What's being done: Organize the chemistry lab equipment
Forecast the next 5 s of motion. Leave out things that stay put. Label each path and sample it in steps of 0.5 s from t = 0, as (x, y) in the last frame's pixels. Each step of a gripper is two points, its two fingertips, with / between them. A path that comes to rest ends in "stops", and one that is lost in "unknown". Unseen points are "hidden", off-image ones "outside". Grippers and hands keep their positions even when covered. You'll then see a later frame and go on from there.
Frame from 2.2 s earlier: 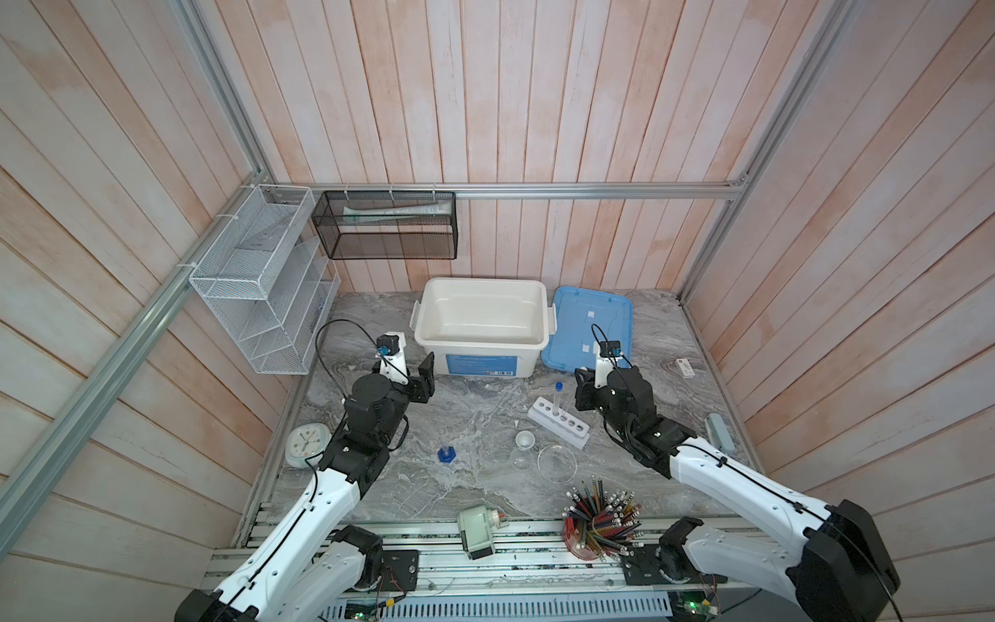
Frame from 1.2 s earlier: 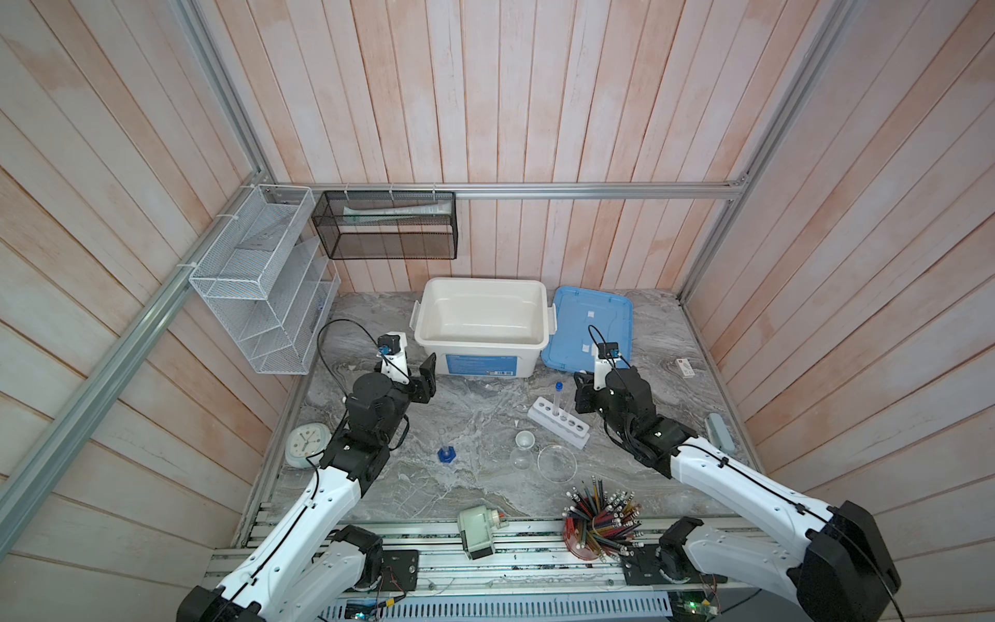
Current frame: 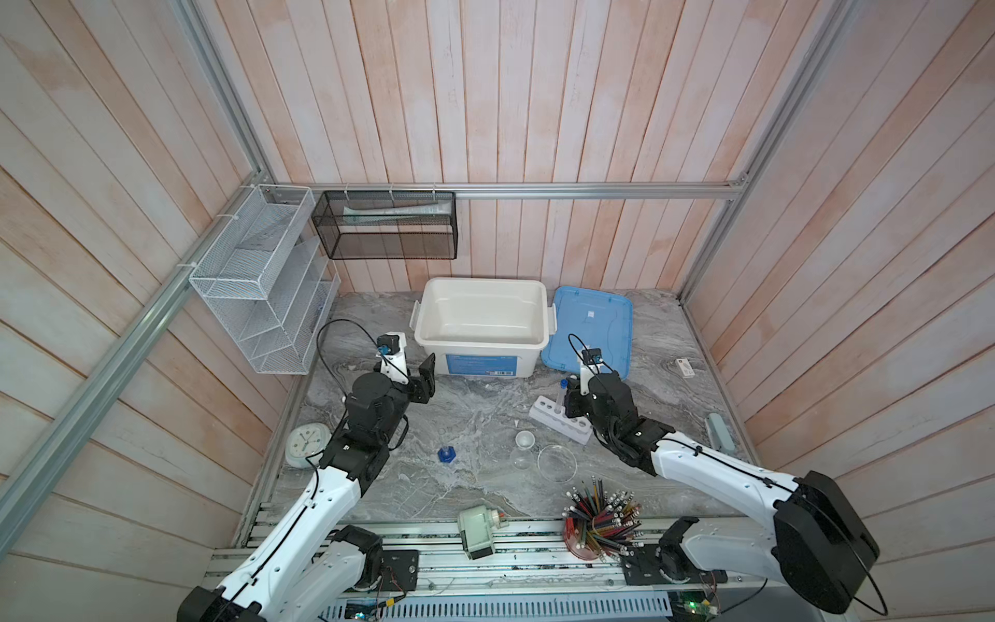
robot's left gripper: (405, 353)/(433, 356) (405, 353)/(433, 356) (407, 354)/(435, 356) (407, 354)/(435, 356) (408, 354)/(436, 357) (408, 355)/(436, 358) (393, 377)/(423, 377) (412, 400)/(442, 403) (417, 419)/(446, 422) (426, 430)/(454, 434) (432, 432)/(453, 434)
robot's right gripper: (568, 380)/(573, 379) (567, 380)/(573, 379) (570, 383)/(576, 382) (569, 386)/(575, 385) (569, 389)/(583, 387) (568, 350)/(589, 347) (568, 340)/(590, 335) (579, 342)/(600, 338) (583, 345)/(603, 341) stops

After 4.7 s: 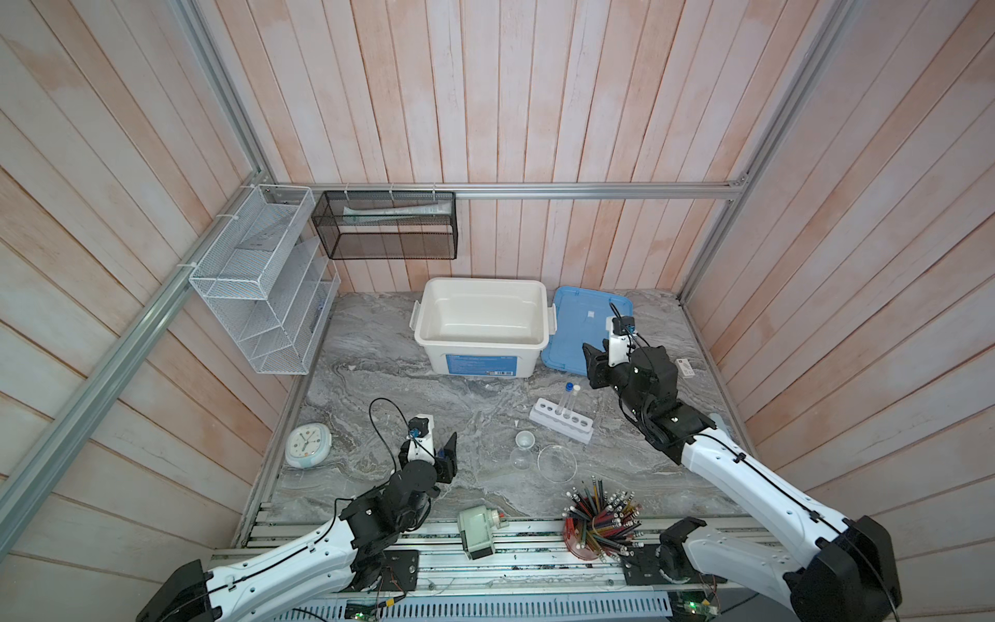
graduated cylinder with blue base: hidden hidden (451, 451) (455, 452) (456, 410) (463, 347) (467, 306) (464, 306) (461, 313) (462, 319) (466, 322)
robot's left gripper: (428, 431)/(455, 434) (436, 431)/(453, 433) (441, 431)/(450, 433) (444, 431)/(451, 432) (447, 392)/(454, 394) (450, 288)/(457, 292) (469, 281)/(475, 284) (458, 278)/(463, 280) (458, 291)/(463, 293) (462, 293)/(466, 295) (466, 299)/(470, 301)

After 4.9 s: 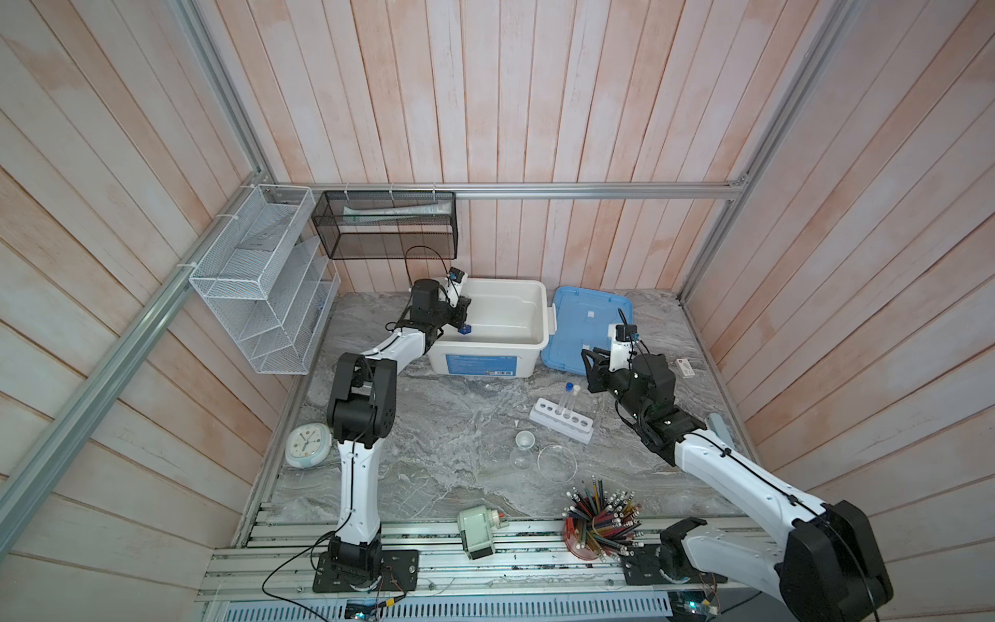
robot's left gripper: (466, 299)/(470, 301) (473, 299)/(478, 302) (476, 310)/(482, 313) (476, 302)/(488, 309) (469, 280)/(484, 289) (442, 273)/(459, 283) (389, 309)/(411, 312) (392, 328)/(413, 329) stops
robot's right gripper: (584, 351)/(594, 350) (587, 353)/(597, 352) (589, 353)/(599, 353) (589, 353)/(599, 352) (591, 349)/(602, 348) (561, 357)/(574, 349) (526, 413)/(534, 405) (527, 455)/(534, 448) (528, 461)/(533, 455) (526, 460)/(530, 457) (522, 451)/(523, 450)

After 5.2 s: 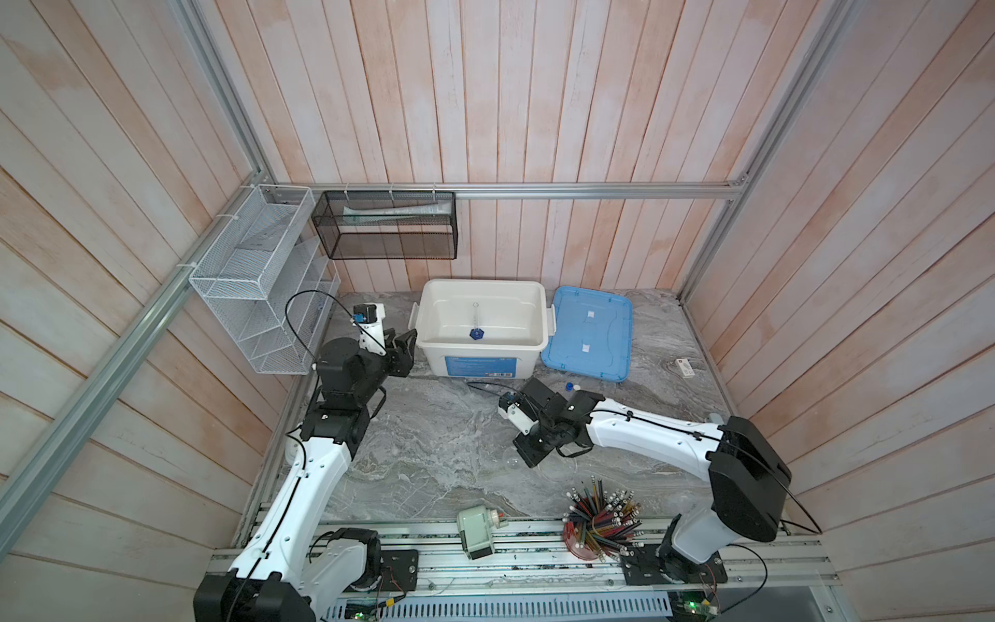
clear glass flask: (512, 454) (502, 373) (505, 313) (502, 323) (501, 330) hidden hidden hidden hidden hidden hidden
robot's left gripper: (395, 330)/(415, 332) (392, 329)/(413, 331) (397, 332)/(418, 336) (398, 333)/(419, 337) (400, 334)/(420, 338) (401, 336)/(421, 339) (402, 337)/(422, 340) (402, 337)/(422, 340) (402, 337)/(422, 340) (403, 335)/(424, 340) (470, 372)/(487, 381)
robot's right gripper: (521, 451)/(521, 450) (512, 364)/(513, 364) (511, 300)/(512, 299) (510, 316)/(510, 316) (506, 323)/(507, 323) (504, 330)/(504, 330) (503, 332)/(504, 332) (502, 334)/(504, 333) (499, 335)/(506, 330) (502, 295)/(514, 286) (557, 301)/(572, 293)

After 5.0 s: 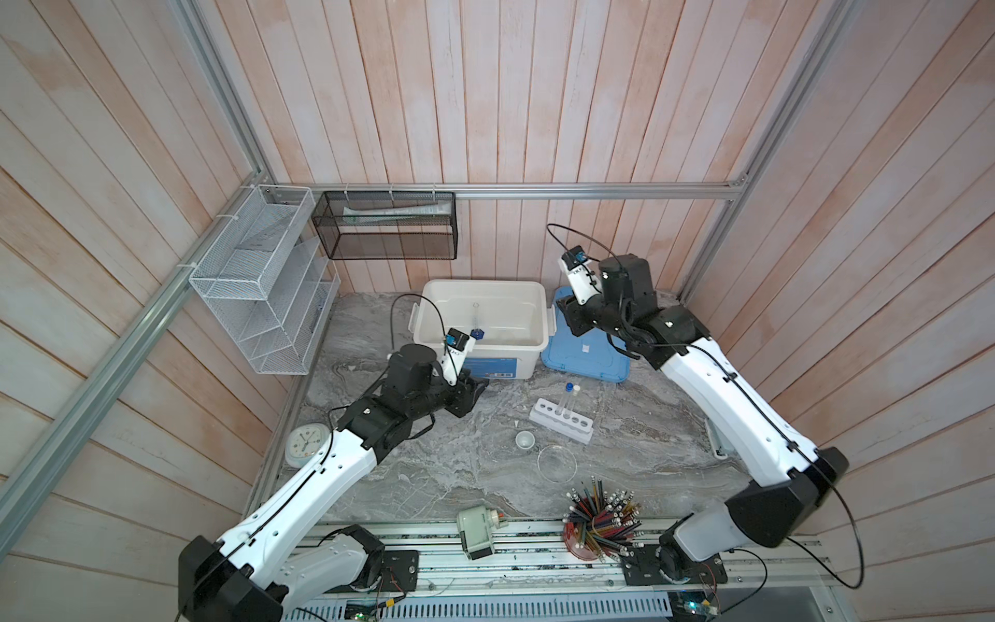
small white dish: (525, 440) (525, 440) (525, 440) (525, 440) (525, 440) (525, 440) (525, 440) (521, 434) (491, 387) hidden hidden
robot's left gripper: (470, 372)/(487, 381) (496, 417)/(512, 425) (505, 430)/(521, 439) (508, 431)/(522, 440) (515, 430)/(526, 437) (516, 434)/(522, 438) (520, 434)/(522, 435) (515, 429)/(516, 430) (483, 378)/(484, 379) (443, 318)/(444, 319) (448, 292)/(449, 293)
robot's right gripper: (557, 301)/(572, 293) (621, 334)/(638, 330) (621, 340)/(637, 336) (621, 341)/(638, 338) (625, 345)/(641, 342) (626, 345)/(642, 342) (627, 344)/(643, 342) (628, 343)/(644, 341) (624, 343)/(639, 342) (619, 348)/(632, 347) (613, 345)/(626, 344)

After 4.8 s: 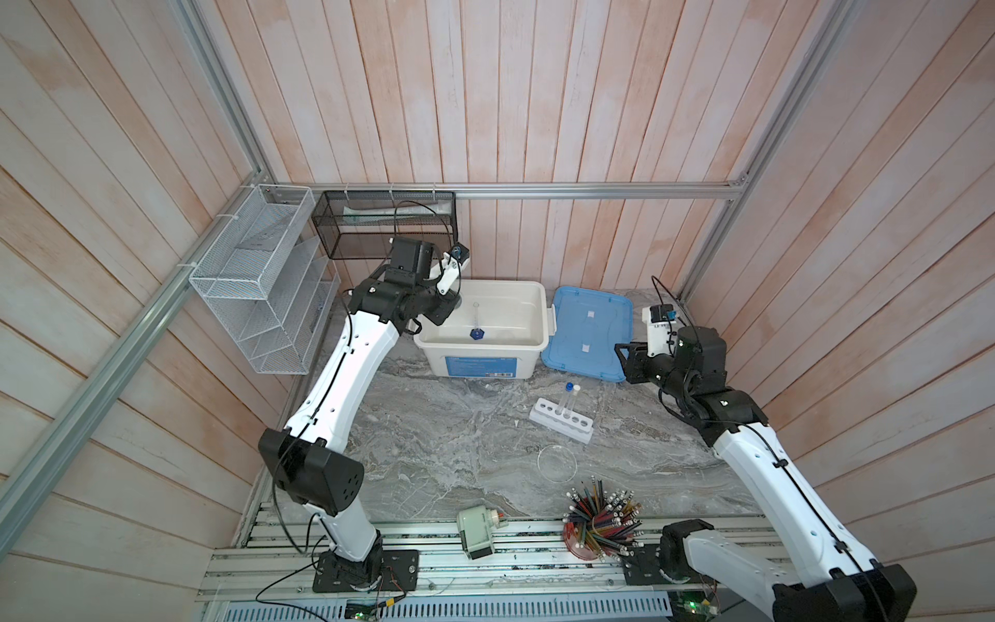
robot's left gripper: (445, 295)/(446, 296) (452, 304)/(452, 304) (448, 319)/(449, 320) (447, 326)/(448, 327) (453, 337)/(453, 337) (457, 341)/(457, 342) (462, 342)/(462, 343) (460, 339)/(463, 344) (457, 333)/(464, 345) (458, 314)/(467, 328) (448, 315)/(458, 331)
robot's right gripper: (616, 346)/(630, 345) (610, 351)/(622, 350) (601, 352)/(613, 351) (592, 352)/(603, 352) stops

